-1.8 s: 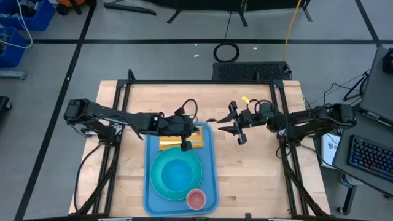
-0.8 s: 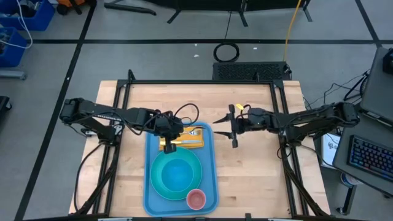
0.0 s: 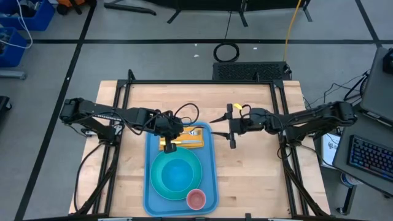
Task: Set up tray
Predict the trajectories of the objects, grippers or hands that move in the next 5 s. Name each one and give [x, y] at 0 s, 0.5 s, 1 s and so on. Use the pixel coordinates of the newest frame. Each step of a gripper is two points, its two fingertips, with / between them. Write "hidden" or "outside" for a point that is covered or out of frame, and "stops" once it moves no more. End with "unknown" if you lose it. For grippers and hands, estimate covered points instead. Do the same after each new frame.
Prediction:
orange-handled spoon: [185, 128] [185, 128] [185, 128] [187, 128] [191, 136] [194, 130] [196, 118] [198, 111] [199, 106] [199, 103] [198, 99]
robot's left gripper: [180, 134]/[180, 134] [179, 134]/[179, 134] [179, 134]/[179, 134] [179, 135]/[179, 135] [180, 134]/[180, 136] [171, 113]/[171, 113] [165, 102]/[165, 102] [157, 100]/[158, 101] [151, 97]/[152, 97] [168, 103]/[169, 103] [166, 104]/[166, 104]
robot's right gripper: [211, 133]/[210, 123] [203, 133]/[203, 124] [203, 131]/[203, 125] [203, 129]/[203, 128] [203, 124]/[203, 124] [204, 115]/[204, 115] [210, 98]/[210, 98] [212, 100]/[212, 100] [214, 94]/[214, 94] [214, 91]/[214, 91] [214, 87]/[214, 87]

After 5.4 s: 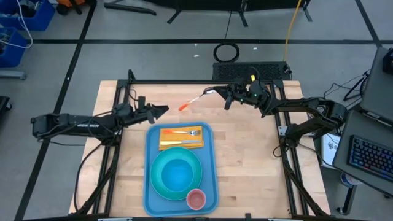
orange-handled spoon: [197, 99] [197, 99] [196, 99] [196, 99] [194, 102] [190, 110] [184, 118] [181, 129] [181, 137] stops
robot's left gripper: [168, 106]/[169, 108] [177, 107]/[178, 110] [181, 108]/[183, 111] [182, 108]/[182, 109] [180, 111]/[180, 111] [173, 115]/[173, 115] [165, 119]/[165, 119] [161, 132]/[161, 132] [161, 135]/[161, 135] stops
robot's right gripper: [214, 87]/[214, 87] [214, 87]/[214, 87] [214, 88]/[214, 88] [214, 88]/[214, 88] [213, 92]/[213, 91] [212, 100]/[213, 96] [215, 112]/[215, 108] [216, 133]/[215, 129] [210, 136]/[210, 136] [204, 139]/[204, 139] [201, 140]/[201, 140]

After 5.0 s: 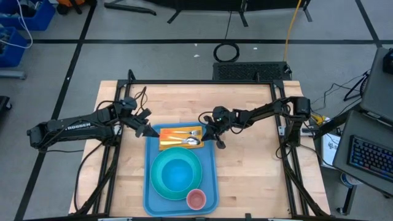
orange-handled spoon: [179, 138] [179, 138] [179, 138] [179, 139] [181, 134] [182, 130] [181, 129] [180, 131] stops
robot's right gripper: [201, 140]/[201, 140] [199, 141]/[199, 141] [198, 139]/[198, 139] [197, 135]/[197, 135] [197, 134]/[197, 134] [198, 133]/[198, 133] [202, 125]/[201, 121] [197, 131]/[197, 130] [197, 132]/[197, 132] [191, 135]/[191, 135] [185, 139]/[185, 139]

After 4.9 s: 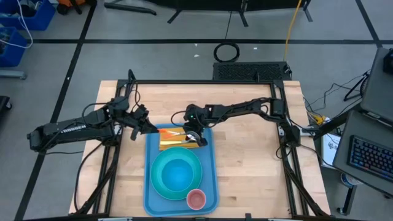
robot's right gripper: [186, 139]/[186, 139] [185, 139]/[185, 139] [184, 138]/[184, 138] [183, 137]/[183, 137] [182, 134]/[182, 134] [180, 134]/[180, 134] [178, 133]/[178, 133] [176, 134]/[176, 134] [180, 126]/[180, 126] [192, 109]/[192, 109] [207, 96]/[207, 96]

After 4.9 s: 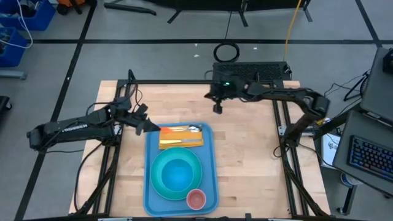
robot's left gripper: [161, 129]/[161, 129] [163, 133]/[163, 133] [164, 135]/[164, 135] [165, 134]/[165, 134] [164, 136]/[164, 136] [164, 136]/[164, 136] [164, 135]/[164, 135] [162, 137]/[163, 137] [161, 136]/[164, 136] [161, 135]/[165, 136] [172, 125]/[172, 125]
robot's right gripper: [203, 97]/[203, 97] [215, 90]/[215, 90] [218, 88]/[218, 88] [218, 88]/[218, 88] [218, 88]/[218, 88] [218, 88]/[218, 88] [218, 88]/[218, 88] [218, 88]/[218, 88] [218, 88]/[218, 88] [217, 88]/[217, 88] [218, 82]/[218, 82]

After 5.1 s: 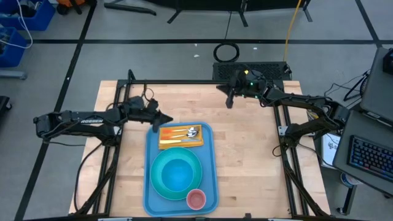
robot's left gripper: [173, 120]/[173, 120] [163, 110]/[163, 110] [146, 107]/[146, 108] [143, 119]/[143, 119] [142, 114]/[142, 115] [142, 110]/[142, 111] stops
robot's right gripper: [217, 85]/[217, 85] [218, 95]/[218, 95] [237, 104]/[237, 104] [248, 118]/[248, 118] [248, 119]/[248, 119] stops

